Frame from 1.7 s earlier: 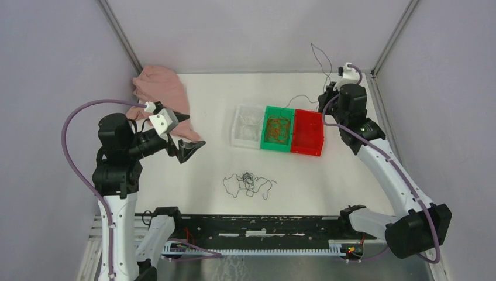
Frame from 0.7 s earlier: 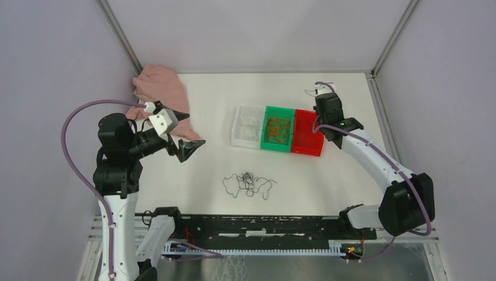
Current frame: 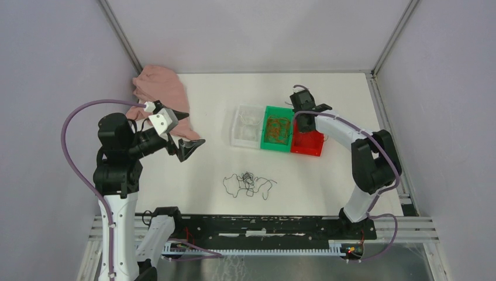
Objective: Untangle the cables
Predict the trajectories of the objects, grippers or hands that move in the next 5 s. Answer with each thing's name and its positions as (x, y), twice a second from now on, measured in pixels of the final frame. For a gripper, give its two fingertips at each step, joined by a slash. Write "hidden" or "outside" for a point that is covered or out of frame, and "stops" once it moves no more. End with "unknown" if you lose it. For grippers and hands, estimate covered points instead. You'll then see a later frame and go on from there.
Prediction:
thin black cable: (308, 126) (311, 125) (312, 124) (314, 124) (314, 124) (312, 122) (314, 118) (317, 132) (317, 136) stops
robot's right gripper: (307, 128)/(307, 128) (305, 131)/(308, 130) (300, 127)/(307, 127) (304, 102)/(315, 102) (299, 103)/(313, 102) (303, 105)/(303, 105) (314, 93)/(314, 93) (314, 116)/(314, 116) (305, 127)/(305, 127) (305, 118)/(311, 117) (314, 114)/(327, 114)

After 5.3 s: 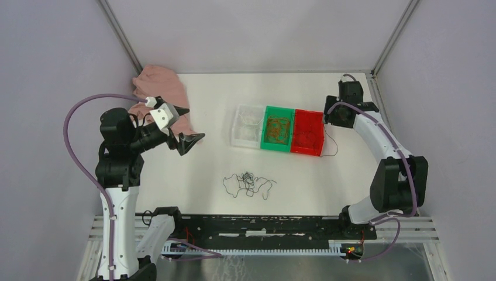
thin black cable: (317, 137) (317, 137) (313, 139) (312, 138) (308, 141) (307, 143) (317, 147) (310, 156) (309, 149) (314, 132) (320, 107)
robot's left gripper: (190, 110)/(204, 133) (190, 110)/(204, 132) (190, 109)/(204, 132) (190, 110)/(204, 132) (194, 115)/(206, 136) (194, 115)/(206, 135) (204, 120)/(213, 140) (217, 129)/(224, 149) (216, 126)/(224, 147) (243, 122)/(249, 142) (280, 106)/(288, 123)
robot's right gripper: (324, 122)/(338, 124) (325, 133)/(337, 136) (328, 143)/(333, 144) (332, 132)/(332, 132) (327, 109)/(327, 109) (333, 104)/(333, 104) (342, 110)/(342, 110) (348, 138)/(348, 138) (343, 128)/(343, 128) (339, 93)/(339, 93) (330, 79)/(330, 79)

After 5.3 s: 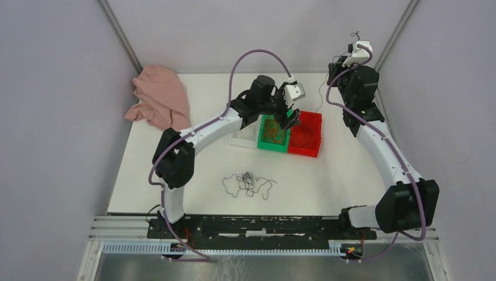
thin black cable: (325, 85) (325, 88) (320, 102) (309, 128) (308, 132) (300, 147) (299, 140) (299, 140) (300, 139) (302, 136) (305, 132)
robot's left gripper: (294, 105)/(301, 123) (307, 111)/(311, 127) (308, 111)/(312, 123) (304, 114)/(308, 126) (300, 108)/(305, 119) (274, 78)/(281, 93) (268, 147)/(263, 162) (279, 160)/(273, 174) (287, 155)/(286, 166) (288, 150)/(288, 150) (291, 143)/(291, 143)
robot's right gripper: (331, 64)/(331, 64) (329, 65)/(329, 65) (330, 78)/(330, 78) (318, 119)/(318, 119) (310, 130)/(310, 130) (303, 130)/(303, 130) (301, 136)/(301, 136) (301, 136)/(301, 136) (300, 135)/(300, 135) (300, 131)/(300, 131) (300, 135)/(305, 135)

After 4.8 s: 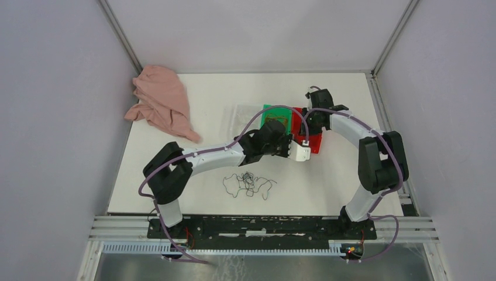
thin black cable: (304, 133) (306, 129) (307, 127) (308, 127) (306, 127) (305, 125) (305, 124) (304, 123) (305, 121) (300, 128) (299, 131)
robot's left gripper: (291, 143)/(291, 143) (290, 142)/(290, 142) (302, 136)/(302, 136) (312, 136)/(312, 136) (306, 136)/(305, 138) (308, 122)/(296, 139) (284, 101)/(280, 124) (246, 94)/(250, 118) (235, 97)/(242, 120) (233, 100)/(240, 123) (227, 101)/(235, 123)
robot's right gripper: (299, 134)/(303, 134) (312, 126)/(318, 127) (318, 102)/(325, 104) (316, 113)/(319, 114) (324, 106)/(327, 108) (329, 100)/(337, 104) (330, 104)/(336, 106) (330, 110)/(330, 110) (339, 102)/(339, 102) (321, 109)/(321, 109) (302, 116)/(302, 116)

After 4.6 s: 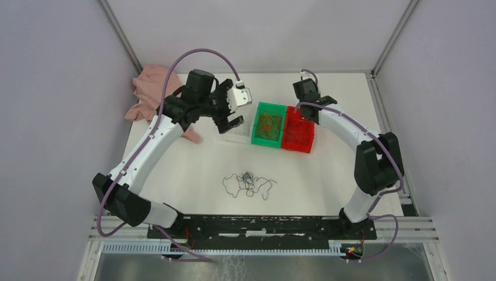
thin black cable: (243, 184) (243, 184) (243, 184) (243, 184) (243, 184) (242, 184) (241, 184) (241, 182) (241, 167) (245, 161) (241, 160)
knotted black cable: (253, 183) (253, 183) (253, 183) (253, 183) (253, 183) (252, 183) (251, 183) (250, 182) (248, 176) (251, 170) (247, 169)
robot's left gripper: (232, 101)/(239, 124) (224, 100)/(232, 122) (218, 105)/(226, 126) (216, 120)/(220, 142) (220, 160)/(223, 176) (224, 168)/(228, 181) (222, 173)/(224, 180) (222, 177)/(222, 180) (232, 144)/(232, 144) (237, 143)/(237, 143) (235, 141)/(235, 141)
robot's right gripper: (313, 112)/(313, 112) (301, 120)/(301, 120) (298, 124)/(304, 123) (302, 107)/(309, 107) (295, 120)/(304, 119) (296, 126)/(304, 125) (297, 125)/(304, 125) (297, 125)/(304, 125) (278, 128)/(287, 127) (246, 147)/(251, 141) (241, 155)/(246, 148)

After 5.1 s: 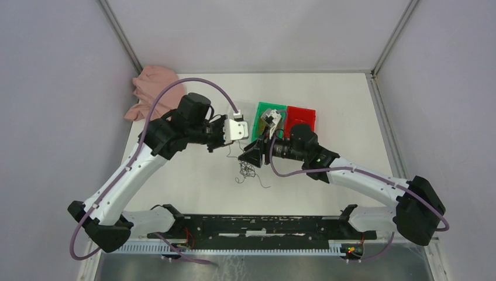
thin black cable: (243, 163) (244, 155) (235, 159) (244, 139) (247, 122) (250, 113) (250, 114) (241, 125) (251, 115) (284, 101) (298, 120)
knotted black cable: (250, 172) (250, 163) (236, 161) hidden (304, 159) (303, 161) stops
robot's left gripper: (235, 140)/(235, 140) (239, 135)/(239, 135) (242, 143)/(242, 143) (242, 129)/(242, 129) (230, 100)/(230, 100) (220, 69)/(220, 69) (231, 88)/(231, 88) (232, 95)/(232, 95) (240, 111)/(240, 111) (234, 100)/(241, 130) (222, 111)/(230, 137)
robot's right gripper: (239, 157)/(244, 149) (240, 147)/(247, 139) (238, 144)/(247, 138) (242, 151)/(250, 145) (250, 163)/(258, 158) (253, 166)/(261, 160) (251, 140)/(264, 126) (236, 134)/(246, 121) (241, 122)/(241, 122) (289, 105)/(289, 105) (306, 118)/(306, 118)

